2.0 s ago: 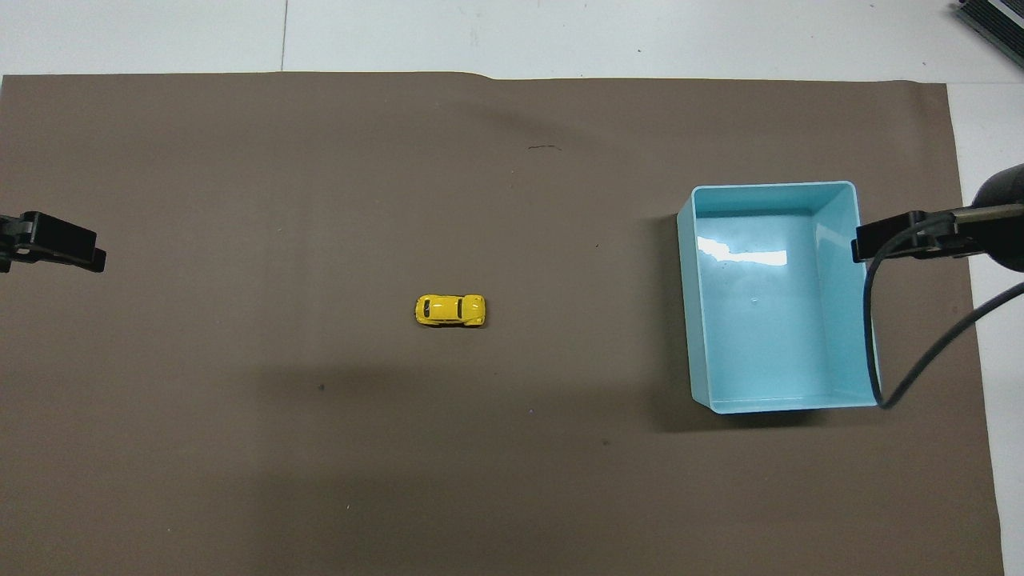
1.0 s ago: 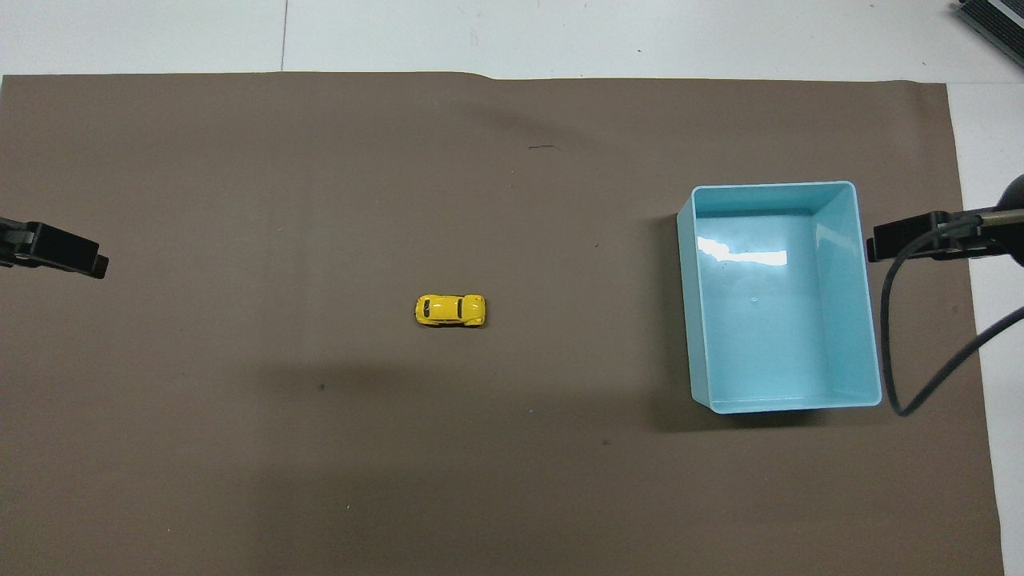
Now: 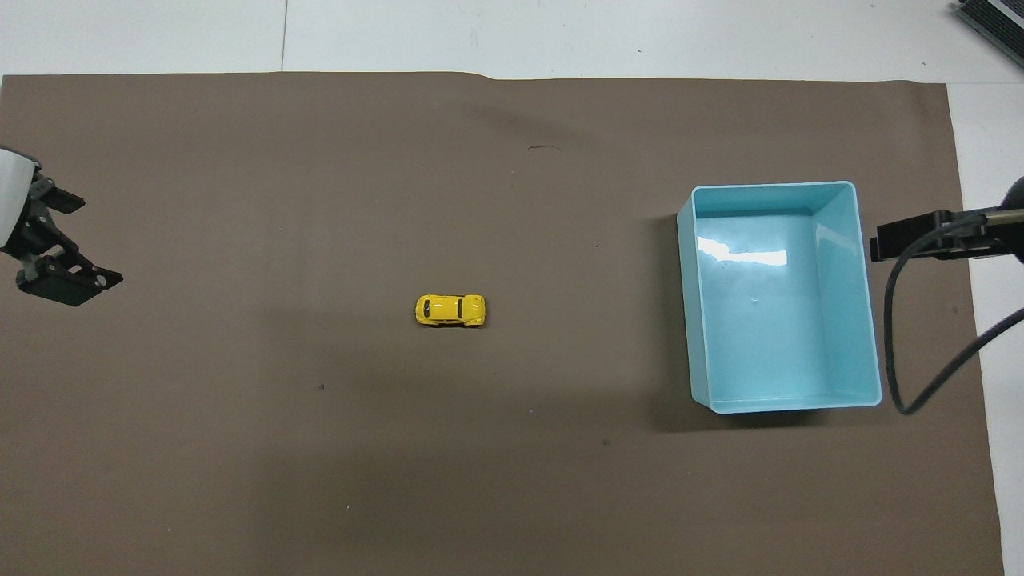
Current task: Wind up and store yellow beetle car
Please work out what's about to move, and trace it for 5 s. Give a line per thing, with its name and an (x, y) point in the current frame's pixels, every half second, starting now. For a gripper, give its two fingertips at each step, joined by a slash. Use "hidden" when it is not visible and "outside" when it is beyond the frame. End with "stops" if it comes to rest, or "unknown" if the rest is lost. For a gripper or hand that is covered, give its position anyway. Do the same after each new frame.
yellow beetle toy car: (450, 310) (450, 310) (450, 310) (450, 310) (450, 310) (450, 310) (450, 310) hidden hidden hidden (422, 309)
robot's left gripper: (106, 272)/(69, 201) (174, 265)/(171, 191) (285, 272)/(290, 204) (377, 298)/(374, 237) (423, 319)/(416, 261) (452, 335)/(445, 281) (454, 335)/(446, 283) (450, 323)/(446, 297) (448, 324)/(444, 297) (437, 322)/(434, 295) (418, 319)/(415, 293)

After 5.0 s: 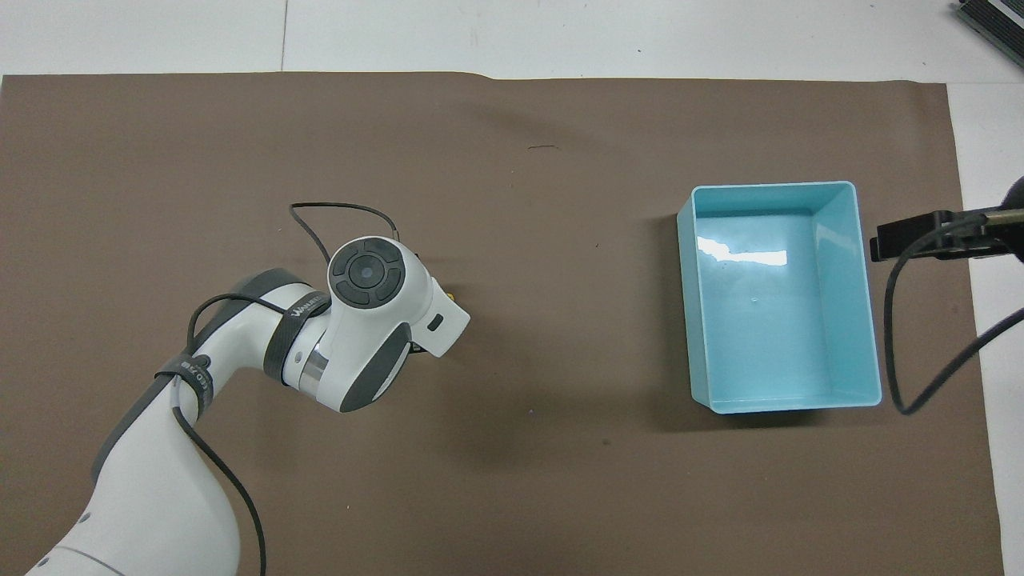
yellow beetle toy car: (422, 309) (401, 307) (384, 306) (365, 306) (339, 307) (325, 307) (335, 312) (448, 321) (638, 328) (650, 328) (650, 328)
robot's left gripper: (417, 319)/(414, 293) (401, 318)/(397, 292) (383, 317)/(380, 291) (363, 317)/(361, 291) (336, 317)/(335, 291) (321, 317)/(320, 290) (318, 343)/(322, 284) (307, 310)/(296, 248) (249, 258)/(199, 211) (138, 239)/(59, 219) (98, 253)/(6, 246)
robot's right gripper: (977, 246)/(880, 249) (977, 246)/(880, 249) (977, 246)/(880, 249) (979, 246)/(882, 250) (979, 247)/(882, 250) (979, 247)/(882, 250) (979, 247)/(882, 250) (979, 247)/(882, 250) (978, 247)/(882, 250) (985, 251)/(887, 254) (972, 271)/(879, 279)

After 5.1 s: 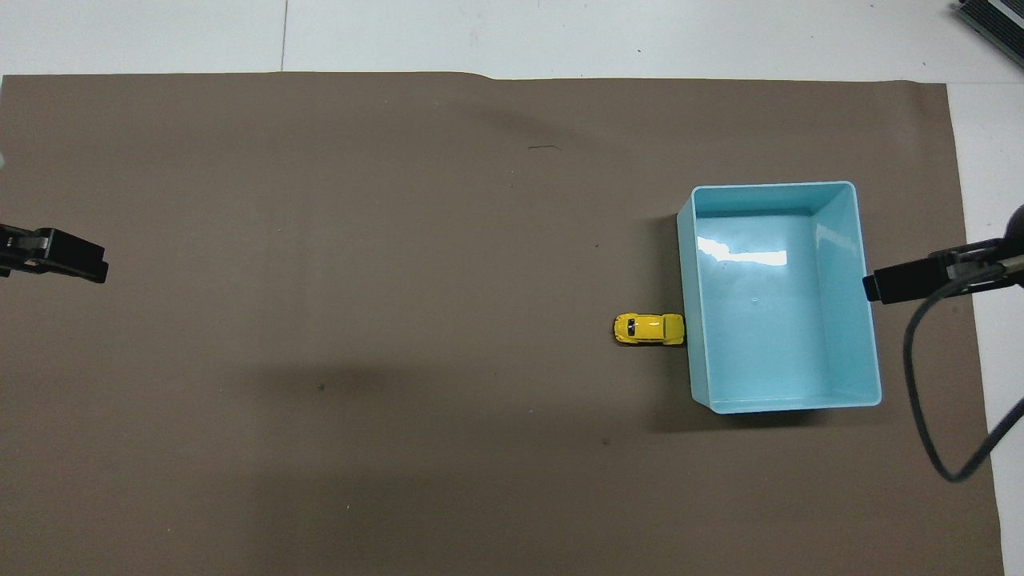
robot's right gripper: (966, 270)/(875, 285) (930, 274)/(868, 338) (849, 267)/(824, 351) (757, 260)/(749, 337) (709, 261)/(705, 328) (673, 278)/(672, 341) (661, 286)/(660, 346) (646, 299)/(646, 356) stops

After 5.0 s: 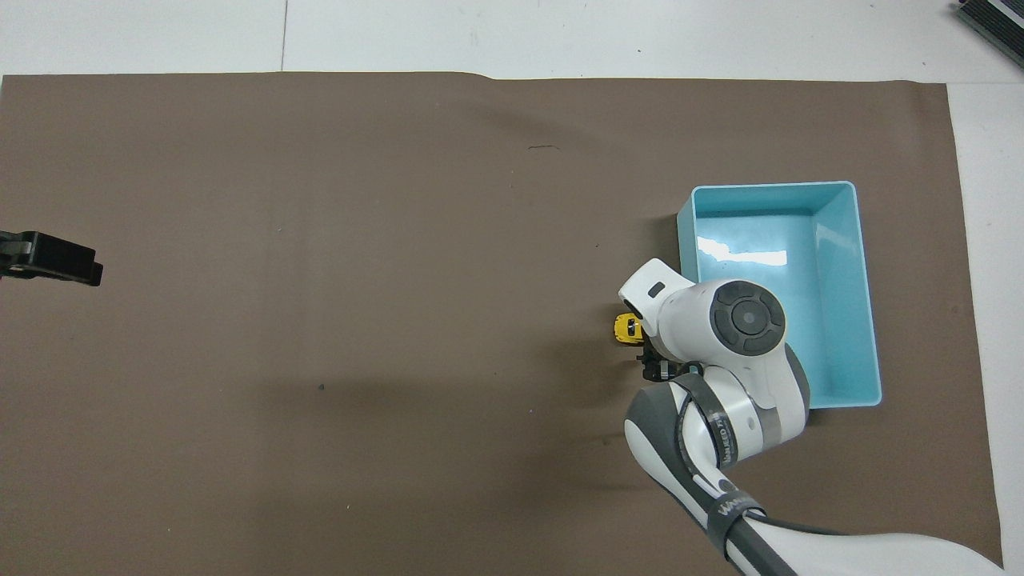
yellow beetle toy car: (650, 328) (649, 329) (626, 309) (624, 297) (692, 299) (762, 303) (775, 311) (769, 317) stops
robot's right gripper: (645, 306)/(645, 354) (644, 315)/(644, 341) (622, 297)/(621, 323) (614, 283)/(613, 312) (675, 282)/(674, 313) (757, 283)/(760, 312) (776, 300)/(780, 328) (759, 303)/(763, 329) (746, 276)/(756, 334) (759, 260)/(764, 325) (825, 248)/(811, 319)

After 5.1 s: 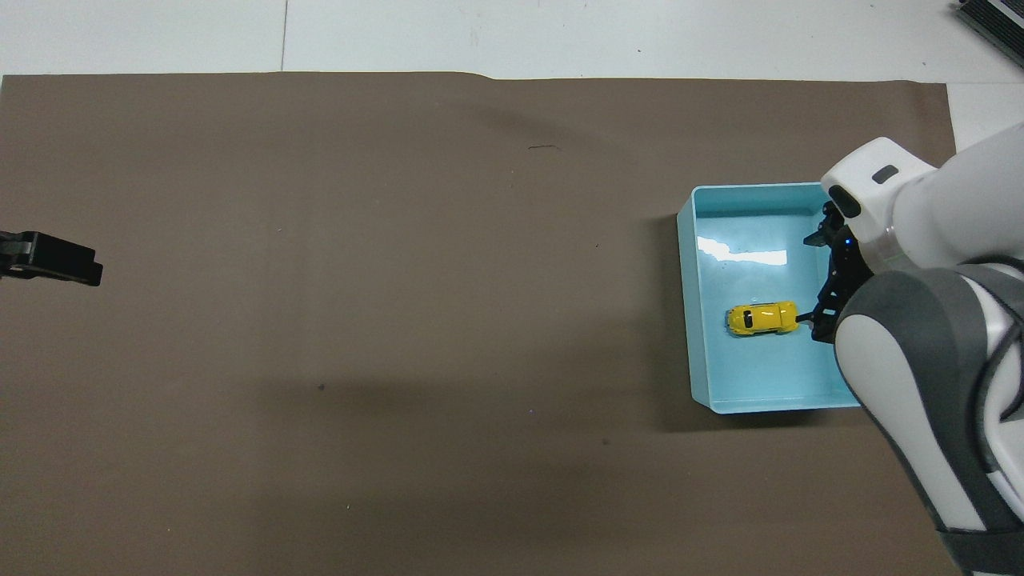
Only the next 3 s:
robot's right gripper: (836, 248)/(816, 319) (873, 247)/(815, 300) (934, 246)/(853, 267) (952, 261)/(864, 257) (963, 260)/(873, 250) stops

